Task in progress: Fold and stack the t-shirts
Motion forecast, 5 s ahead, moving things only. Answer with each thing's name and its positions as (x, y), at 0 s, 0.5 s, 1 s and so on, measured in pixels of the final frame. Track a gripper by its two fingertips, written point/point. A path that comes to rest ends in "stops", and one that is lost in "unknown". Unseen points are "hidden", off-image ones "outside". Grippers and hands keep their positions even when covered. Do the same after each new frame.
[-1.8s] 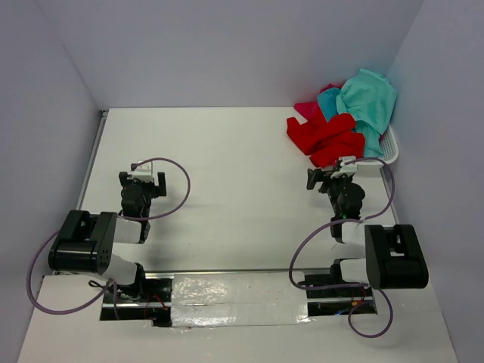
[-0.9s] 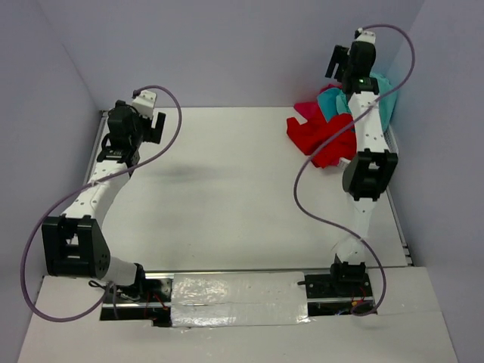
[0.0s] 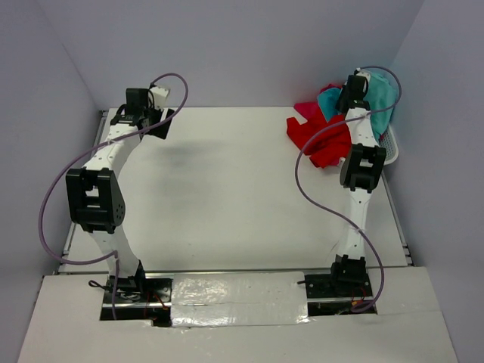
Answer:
mint green t-shirt: (368, 105) (367, 95) (358, 85) (299, 119) (213, 181) (213, 181) (213, 181) (212, 141) (215, 123) (219, 141) (219, 149)
robot's left gripper: (142, 122)/(164, 130) (140, 120)/(163, 129) (131, 114)/(156, 122) (106, 116)/(131, 116) (124, 136)/(145, 137) (176, 169)/(192, 180) (187, 183)/(191, 187) (174, 124)/(174, 124) (136, 86)/(136, 86) (145, 206)/(157, 219) (135, 177)/(150, 180)
robot's right gripper: (341, 106)/(342, 106) (354, 88)/(354, 88) (388, 36)/(388, 36) (310, 38)/(310, 38) (194, 149)/(213, 142) (243, 140)/(254, 140) (233, 176)/(244, 176) (250, 134)/(250, 134) (282, 83)/(282, 83) (276, 197)/(297, 194) (272, 141)/(282, 143)

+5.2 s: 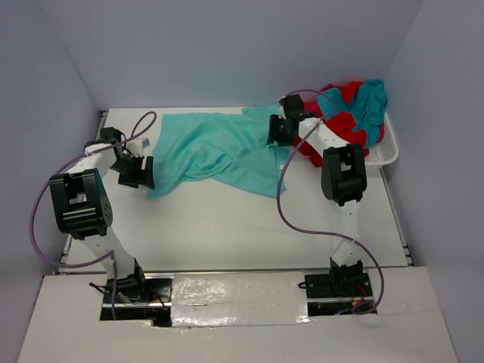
mint green t-shirt: (219, 149) (219, 149) (220, 146) (222, 136) (225, 122) (209, 175) stops
robot's left gripper: (138, 186)/(154, 187) (148, 191)/(160, 190) (157, 191)/(157, 191) (135, 91)/(135, 91) (135, 111)/(135, 111) (126, 206)/(132, 209) (134, 216)/(140, 219) (140, 218)/(142, 219) (139, 209)/(139, 209) (137, 204)/(139, 205) (138, 204)/(145, 207)
robot's right gripper: (267, 143)/(278, 145) (268, 152)/(271, 152) (271, 148)/(271, 148) (301, 61)/(301, 61) (288, 106)/(288, 106) (276, 197)/(276, 197) (278, 201)/(278, 201) (279, 203)/(279, 203) (281, 202)/(281, 202) (279, 197)/(279, 197) (278, 198)/(278, 198)

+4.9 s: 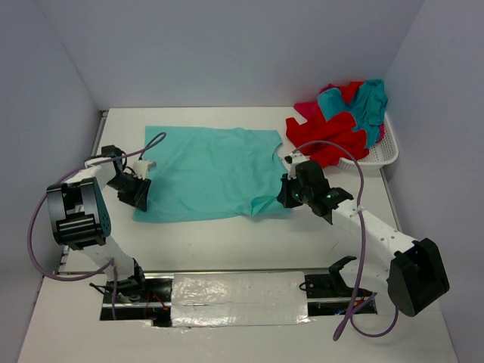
mint green t-shirt: (210, 174) (210, 174) (210, 174) (210, 174) (210, 169) (217, 120) (224, 111) (203, 143) (205, 113) (206, 83) (212, 113)
robot's left gripper: (139, 207)/(146, 210) (131, 196)/(141, 199) (133, 211)/(142, 212) (139, 215)/(141, 215) (136, 209)/(136, 209) (116, 87)/(116, 87) (121, 104)/(121, 104) (103, 100)/(103, 100) (103, 78)/(103, 78) (101, 34)/(101, 34) (110, 44)/(110, 44)
robot's right gripper: (279, 198)/(279, 198) (278, 199)/(278, 199) (279, 201)/(279, 201) (280, 202)/(280, 202) (284, 198)/(284, 198) (293, 69)/(293, 69) (305, 97)/(305, 97) (308, 122)/(308, 122) (286, 66)/(286, 66) (288, 13)/(288, 13) (300, 37)/(300, 37)

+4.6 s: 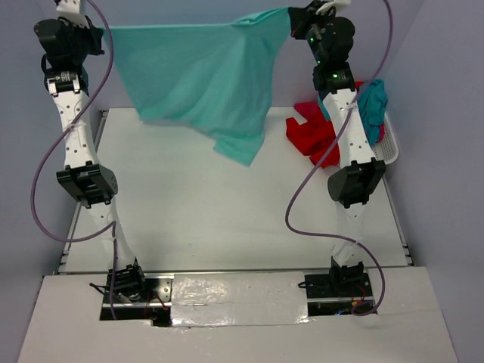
mint green t-shirt: (206, 79) (213, 118) (219, 156) (217, 174) (214, 174) (212, 174) stops
robot's left gripper: (99, 29)/(99, 29) (114, 55)/(114, 55) (136, 193)/(136, 193) (131, 213)/(131, 213) (125, 203)/(125, 203) (125, 193)/(125, 193) (114, 180)/(126, 180) (125, 204)/(136, 204) (133, 206)/(133, 206) (125, 200)/(125, 200) (125, 200)/(125, 200)
robot's right gripper: (291, 7)/(291, 7) (297, 51)/(297, 51) (286, 172)/(286, 172) (275, 201)/(275, 201) (272, 172)/(272, 172) (270, 161)/(270, 161) (269, 157)/(283, 157) (275, 199)/(284, 201) (277, 202)/(277, 202) (282, 192)/(282, 192) (283, 180)/(287, 181)

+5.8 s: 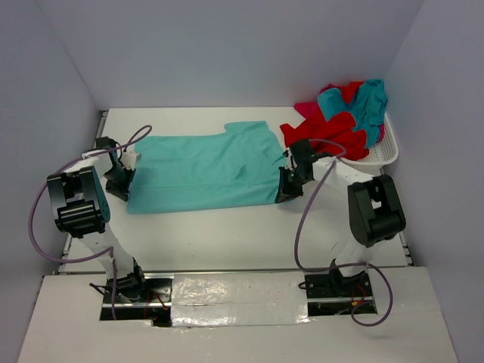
mint green t-shirt: (213, 170) (213, 170) (213, 170) (213, 170) (217, 178) (224, 187) (225, 191) (224, 196) (223, 202) stops
robot's left gripper: (126, 199)/(126, 199) (125, 199)/(125, 199) (128, 199)/(128, 199) (130, 199)/(130, 199) (129, 204)/(129, 204) (126, 220)/(132, 221) (133, 207)/(147, 207) (143, 217)/(143, 217) (132, 241)/(135, 242) (104, 185)/(123, 190) (132, 165)/(144, 164)
robot's right gripper: (276, 201)/(276, 201) (290, 193)/(290, 193) (291, 189)/(308, 196) (289, 197)/(291, 197) (292, 213)/(292, 213) (299, 233)/(299, 233) (301, 228)/(301, 228) (301, 229)/(301, 229) (302, 235)/(302, 236) (290, 172)/(312, 180) (264, 136)/(276, 139)

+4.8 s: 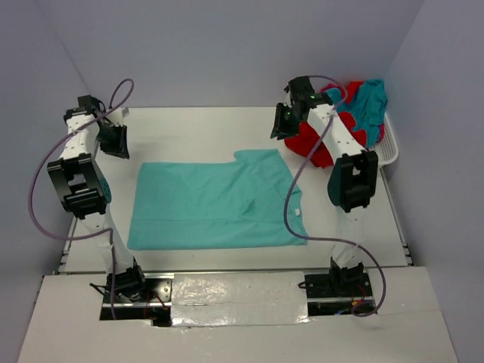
mint green t-shirt: (220, 203) (220, 203) (220, 204) (219, 204) (219, 205) (217, 212) (216, 218) stops
robot's left gripper: (124, 157)/(128, 157) (141, 162)/(153, 161) (144, 162)/(154, 161) (137, 167)/(151, 166) (150, 168)/(150, 168) (143, 175)/(143, 175) (140, 205)/(140, 205) (137, 198)/(137, 198) (111, 197)/(119, 203) (163, 178)/(170, 185) (218, 183)/(223, 193)
robot's right gripper: (272, 137)/(277, 139) (265, 149)/(278, 153) (264, 151)/(272, 154) (263, 151)/(269, 154) (263, 156)/(263, 156) (272, 166)/(272, 166) (279, 199)/(279, 199) (279, 194)/(279, 194) (276, 204)/(276, 204) (274, 205)/(282, 207) (272, 197)/(282, 199)

